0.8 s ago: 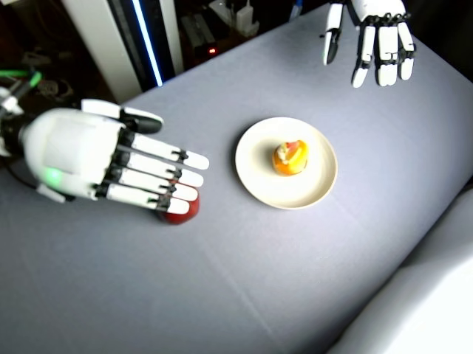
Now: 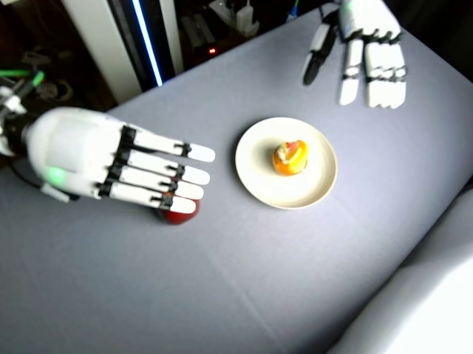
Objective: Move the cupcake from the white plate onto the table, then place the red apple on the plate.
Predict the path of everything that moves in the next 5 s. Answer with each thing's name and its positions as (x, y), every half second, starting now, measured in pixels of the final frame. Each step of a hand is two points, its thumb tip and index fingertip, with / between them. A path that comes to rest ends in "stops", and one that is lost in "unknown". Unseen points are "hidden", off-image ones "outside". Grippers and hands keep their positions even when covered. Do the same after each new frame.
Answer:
orange frosted cupcake: (290, 158) (290, 158) (290, 158) (294, 153) (321, 128) (339, 96) (335, 88) (332, 84) stops
left robot hand: (160, 148)/(214, 156) (171, 137)/(221, 151) (172, 141)/(221, 154) (173, 141)/(222, 156) (172, 140)/(221, 155) (173, 140)/(221, 156) (170, 142)/(218, 159) (169, 143)/(217, 161) (170, 141)/(218, 159) (165, 138)/(218, 152) (163, 178)/(204, 187)
right robot hand: (307, 83)/(345, 103) (271, 115)/(293, 157) (276, 136)/(287, 178) (284, 146)/(292, 167) (310, 121)/(319, 142) (330, 86)/(341, 112) (323, 80)/(335, 104) (316, 77)/(334, 103) (307, 79)/(339, 109) (299, 74)/(343, 102) (303, 60)/(353, 69)

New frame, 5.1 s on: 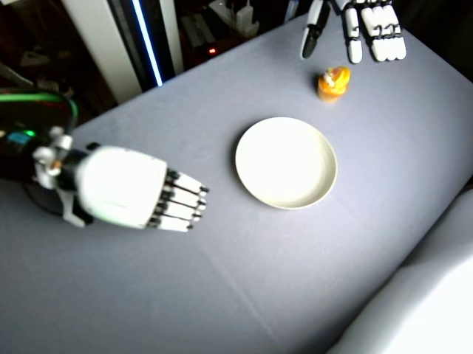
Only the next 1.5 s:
left robot hand: (163, 188)/(201, 196) (203, 171)/(242, 176) (244, 149)/(282, 150) (277, 131)/(313, 129)

